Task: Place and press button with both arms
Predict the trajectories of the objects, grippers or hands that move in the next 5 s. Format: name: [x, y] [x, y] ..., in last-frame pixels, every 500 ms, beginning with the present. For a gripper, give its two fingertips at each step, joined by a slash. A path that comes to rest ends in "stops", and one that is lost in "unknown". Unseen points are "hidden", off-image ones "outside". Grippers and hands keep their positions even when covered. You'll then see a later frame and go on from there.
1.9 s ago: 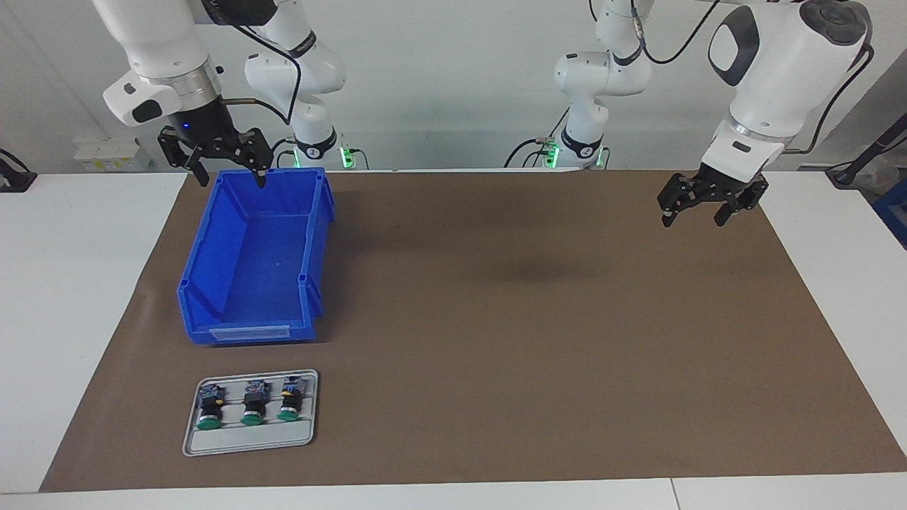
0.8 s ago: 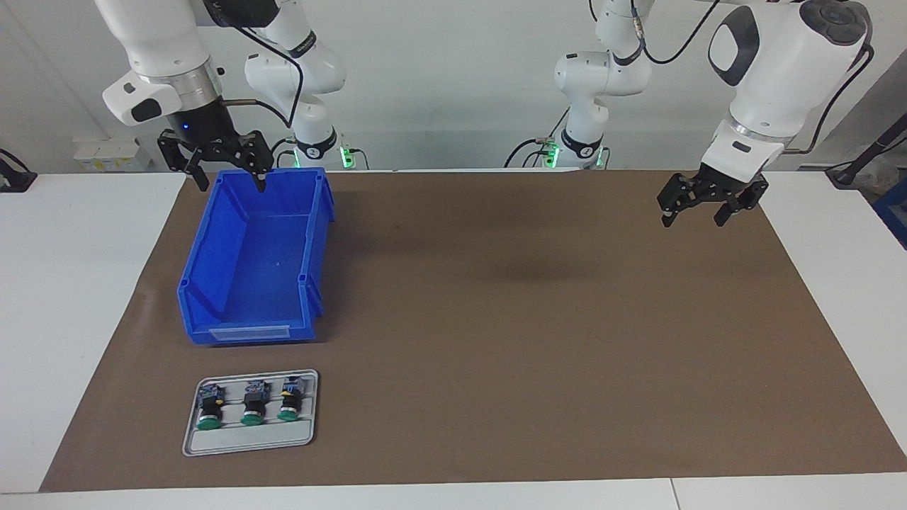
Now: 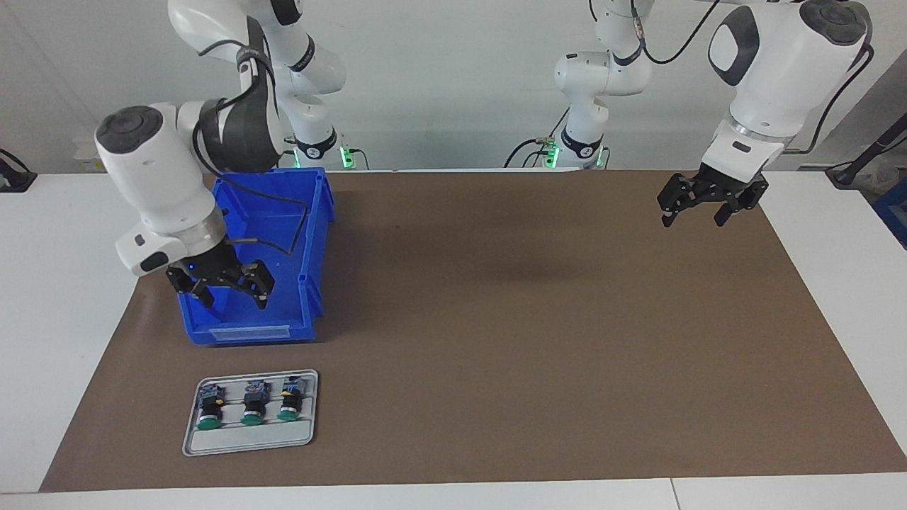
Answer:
green push button: [255, 402] [255, 402] [255, 402] [255, 402] [254, 402] [256, 398] [315, 377] [373, 354] [437, 323] [469, 308] [493, 295]
robot's right gripper: [212, 304]/[261, 305] [215, 363]/[257, 362] [228, 389]/[266, 387] [234, 395]/[268, 393] [246, 396]/[265, 394] [239, 392]/[259, 391] [288, 364]/[305, 369] [381, 336]/[392, 348] [450, 311]/[454, 326] [492, 292]/[493, 306] [505, 281]/[506, 294]

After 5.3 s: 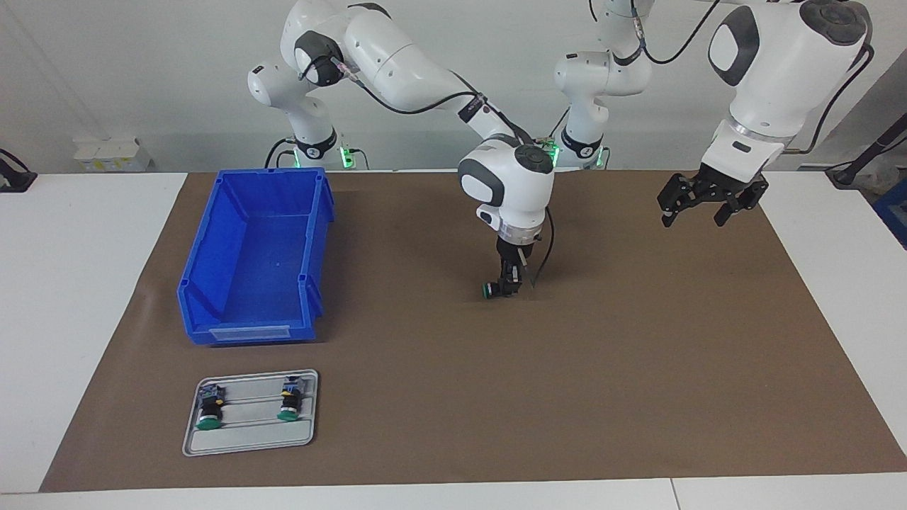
robot's left gripper: [670, 222]/[719, 221] [670, 222]/[719, 221] [670, 222]/[719, 221] [670, 222]/[719, 221] [670, 222]/[719, 221] [665, 221]/[714, 220] [661, 219]/[710, 218] [611, 225]/[660, 239] [541, 229]/[576, 256] [507, 234]/[531, 264] [483, 253]/[498, 283]
robot's right gripper: [504, 281]/[506, 294] [504, 264]/[509, 292] [457, 259]/[465, 290] [379, 251]/[395, 280] [288, 249]/[317, 271] [221, 225]/[263, 236] [198, 187]/[249, 194] [196, 189]/[249, 193] [194, 194]/[248, 197] [196, 196]/[250, 199] [202, 186]/[255, 188]

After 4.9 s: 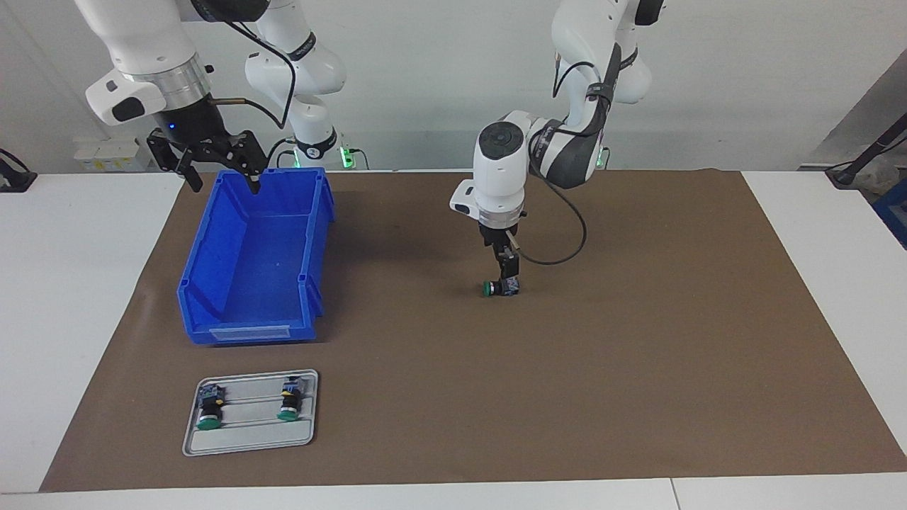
green push button: [502, 286] [502, 286] [502, 286] [502, 286] [501, 286] [501, 285] [500, 284] [500, 283] [502, 283] [498, 292] [497, 307]
robot's left gripper: [489, 246]/[505, 276] [483, 260]/[497, 289] [482, 262]/[495, 291] [480, 266]/[493, 294] [480, 269]/[493, 296] [482, 274]/[493, 295] [483, 275]/[492, 294] [484, 278]/[491, 291] [484, 280]/[492, 291] [485, 291]/[496, 302] [477, 310]/[490, 321]

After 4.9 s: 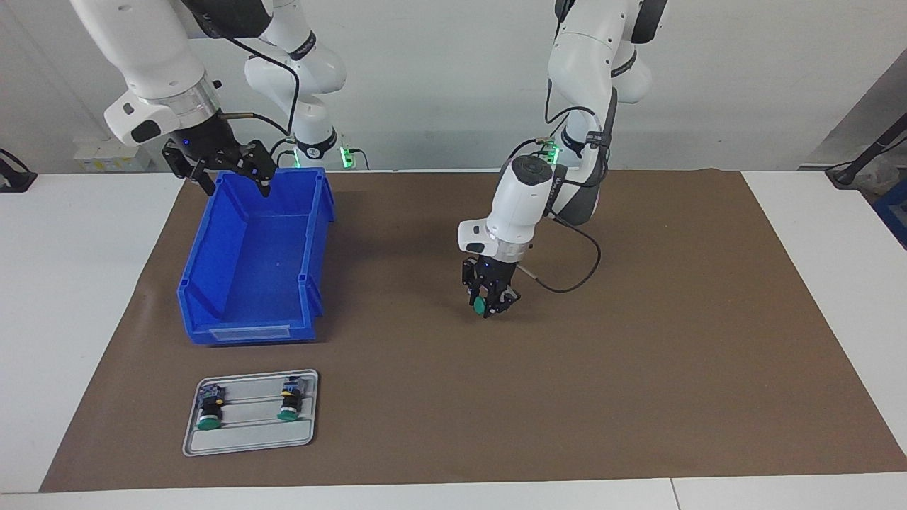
green push button: [490, 302] [519, 322] [550, 331] [580, 323] [616, 311] [632, 291] [606, 279] [571, 280] [540, 279] [527, 272] [514, 265]
robot's left gripper: [473, 305]/[486, 316] [502, 326]/[517, 336] [532, 337]/[550, 345] [563, 328]/[582, 337] [610, 306]/[627, 319] [621, 285]/[635, 300] [592, 273]/[606, 286] [556, 275]/[569, 287] [521, 280]/[534, 291] [499, 277]/[511, 289] [495, 262]/[506, 275]

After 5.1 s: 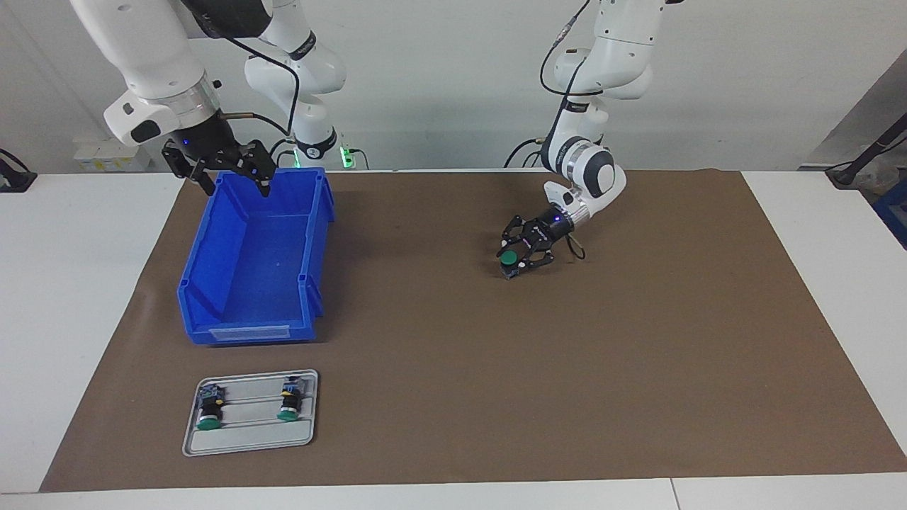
robot's left gripper: [498, 258]/[508, 271] [502, 253]/[512, 266] [500, 248]/[518, 269] [500, 245]/[523, 270] [495, 242]/[517, 268] [493, 240]/[516, 268] [501, 251]/[525, 276] [493, 245]/[517, 269] [498, 249]/[523, 273] [521, 260]/[553, 283] [568, 277]/[594, 302]

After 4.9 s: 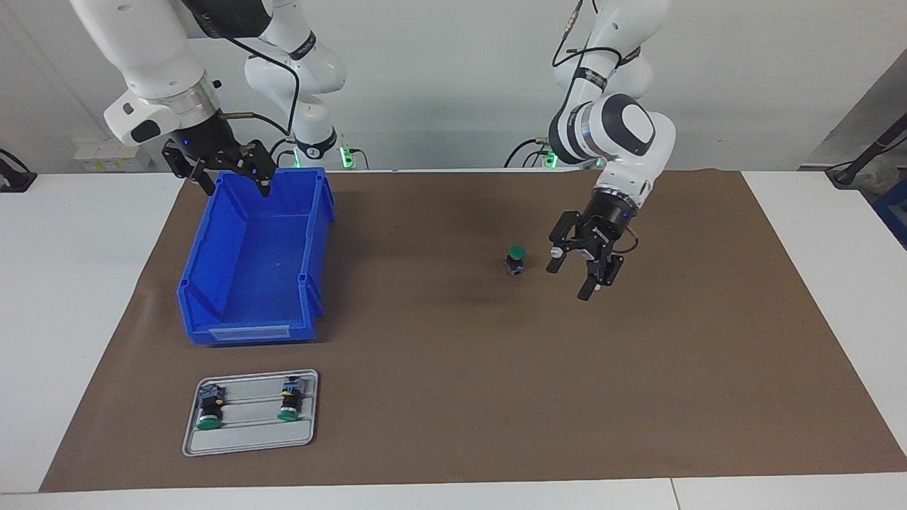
robot's left gripper: [557, 273]/[585, 299] [619, 277]/[634, 305] [701, 225]/[712, 251] [554, 227]/[583, 229] [514, 232]/[515, 232] [518, 245]/[518, 245] [518, 247]/[519, 247] [516, 247]/[516, 247] [518, 250]/[518, 250] [553, 258]/[555, 258] [629, 248]/[651, 246]
robot's right gripper: [214, 191]/[265, 192] [214, 191]/[265, 192] [214, 191]/[265, 192] [214, 191]/[265, 192] [214, 191]/[265, 192] [214, 191]/[265, 192] [214, 191]/[265, 192] [214, 191]/[264, 192] [203, 191]/[254, 193] [227, 190]/[275, 195] [309, 193]/[351, 207]

